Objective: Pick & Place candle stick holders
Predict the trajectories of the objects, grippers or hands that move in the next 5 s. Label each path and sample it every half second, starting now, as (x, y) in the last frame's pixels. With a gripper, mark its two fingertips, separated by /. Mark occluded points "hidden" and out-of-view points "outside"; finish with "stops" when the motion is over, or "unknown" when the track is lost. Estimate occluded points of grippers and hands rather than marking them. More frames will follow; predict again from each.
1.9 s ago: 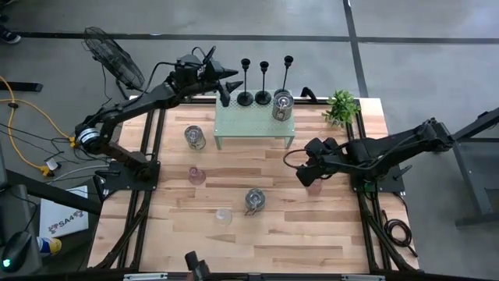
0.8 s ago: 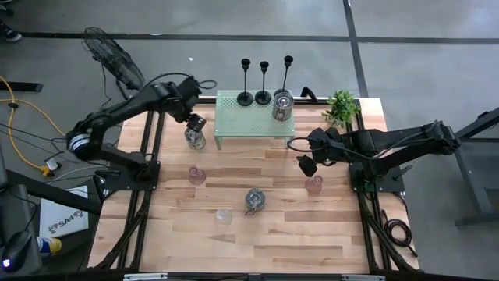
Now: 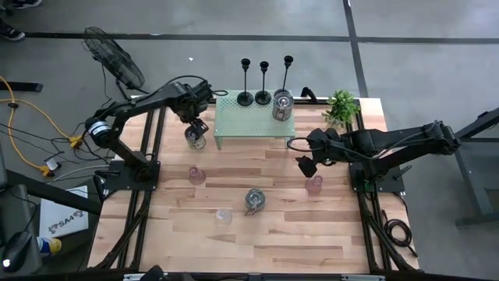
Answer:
robot's left gripper: (189, 119)/(195, 127) (190, 121)/(193, 126) (192, 124)/(194, 129) (193, 125)/(194, 130) (194, 126)/(195, 131) (195, 129)/(196, 134) (195, 130)/(195, 133) (194, 131)/(194, 131) (193, 132)/(193, 132) (193, 130)/(193, 130) (194, 123)/(194, 123)

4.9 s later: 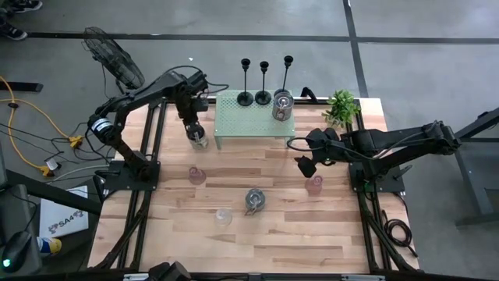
clear glass jar candle holder: (198, 138) (196, 125) (207, 118) (214, 117) (222, 116) (230, 115) stops
robot's left gripper: (194, 126)/(194, 126) (190, 112)/(190, 112) (200, 105)/(200, 105) (216, 106)/(216, 106) (222, 103)/(222, 103) (226, 101)/(226, 101) (227, 99)/(227, 99) (228, 95)/(229, 98) (218, 90)/(218, 91) (210, 108)/(210, 108) (220, 117)/(220, 117)

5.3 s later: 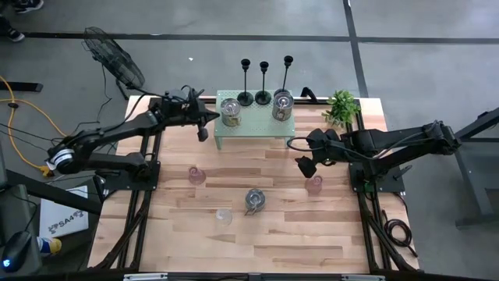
clear glass jar candle holder: (231, 112) (237, 109) (241, 108) (241, 107) (242, 106) (246, 106) (256, 106) (261, 105) stops
robot's left gripper: (220, 115)/(220, 115) (228, 114)/(228, 114) (235, 116)/(235, 116) (238, 116)/(238, 116) (231, 105)/(231, 105) (235, 105)/(235, 105) (247, 108)/(247, 108) (251, 108)/(251, 108) (247, 115)/(247, 115) (244, 145)/(244, 145) (244, 158)/(244, 158)

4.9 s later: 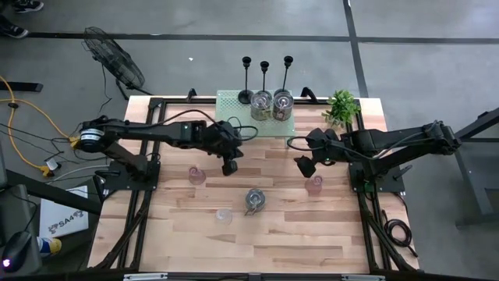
gray glass jar candle holder with wire handle: (255, 201) (255, 201) (255, 201) (255, 201) (255, 201) (254, 200) (250, 198) (243, 193) (238, 185) (237, 180) (236, 179)
robot's left gripper: (243, 155)/(243, 155) (245, 168)/(245, 168) (252, 177)/(252, 177) (250, 185)/(250, 186) (248, 186)/(251, 193) (247, 185)/(250, 193) (245, 184)/(248, 192) (232, 176)/(235, 184) (228, 167)/(231, 175) (227, 161)/(230, 169) (228, 163)/(230, 169)

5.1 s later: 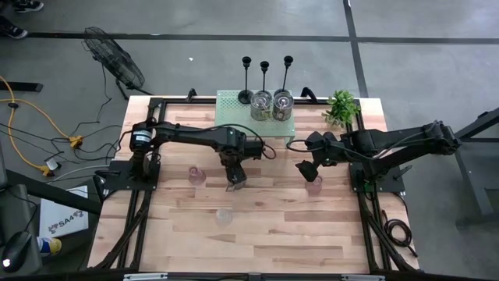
gray glass jar candle holder with wire handle: (236, 179) (236, 179) (236, 179) (236, 179) (235, 180) (233, 180) (232, 180) (232, 180) (231, 178) (229, 172) (231, 161)
robot's left gripper: (228, 164)/(230, 169) (229, 166)/(230, 170) (229, 167)/(230, 170) (229, 168)/(229, 168) (229, 168)/(229, 168) (227, 167)/(227, 167) (226, 166)/(226, 166) (227, 166)/(227, 166) (227, 167)/(227, 167) (223, 163)/(223, 163) (224, 148)/(224, 148)

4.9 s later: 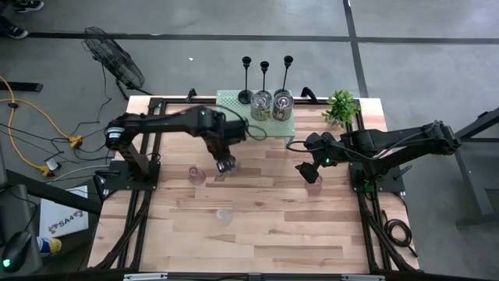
gray glass jar candle holder with wire handle: (228, 166) (232, 131) (235, 115) (237, 111) stops
robot's left gripper: (223, 154)/(223, 154) (223, 118)/(223, 118) (227, 103)/(227, 103) (231, 98)/(231, 98) (233, 96)/(233, 96) (233, 96)/(233, 96) (232, 95)/(232, 95) (230, 95)/(233, 98) (227, 92)/(231, 96) (224, 94)/(228, 99) (217, 96)/(221, 102)
robot's right gripper: (296, 167)/(306, 152) (296, 167)/(306, 152) (296, 166)/(306, 151) (295, 164)/(306, 149) (295, 164)/(306, 149) (295, 164)/(306, 149) (295, 164)/(306, 149) (295, 165)/(306, 150) (295, 165)/(306, 151) (298, 165)/(310, 152) (307, 169)/(320, 155)

